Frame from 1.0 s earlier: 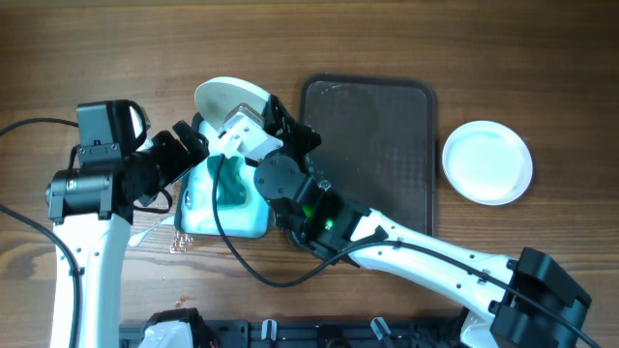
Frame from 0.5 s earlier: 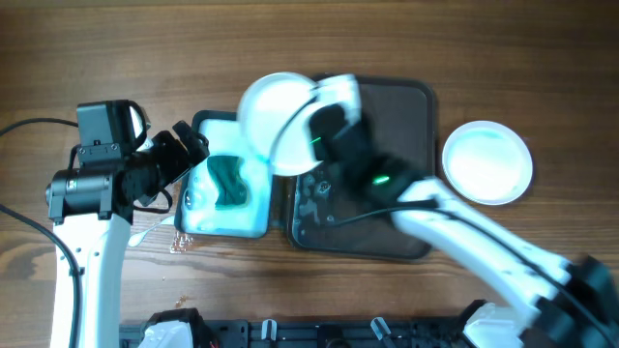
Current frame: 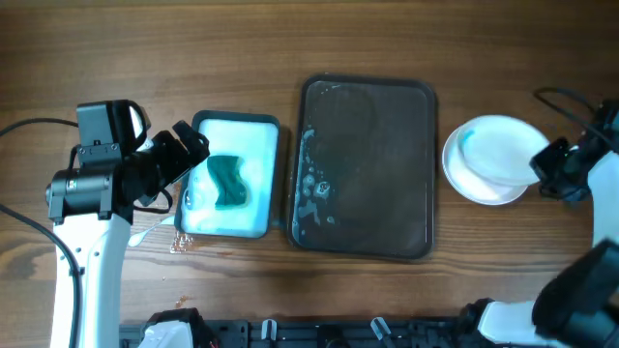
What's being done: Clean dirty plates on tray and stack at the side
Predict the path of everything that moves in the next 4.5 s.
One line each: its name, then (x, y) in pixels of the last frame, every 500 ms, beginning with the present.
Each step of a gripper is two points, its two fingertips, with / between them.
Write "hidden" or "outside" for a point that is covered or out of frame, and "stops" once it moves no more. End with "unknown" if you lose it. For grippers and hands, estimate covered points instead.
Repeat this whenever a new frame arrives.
white plate: (504, 150) (495, 157) (487, 162) stops
robot's left gripper: (167, 172)/(205, 141) (167, 172)/(205, 141) (167, 172)/(205, 141) (167, 172)/(205, 141) (167, 172)/(205, 141) (153, 173)/(197, 149) (201, 187)/(247, 201) (210, 184)/(254, 200) stops
robot's right gripper: (542, 173)/(543, 174) (401, 165)/(439, 148) (413, 183)/(466, 150) (400, 200)/(449, 175) stops

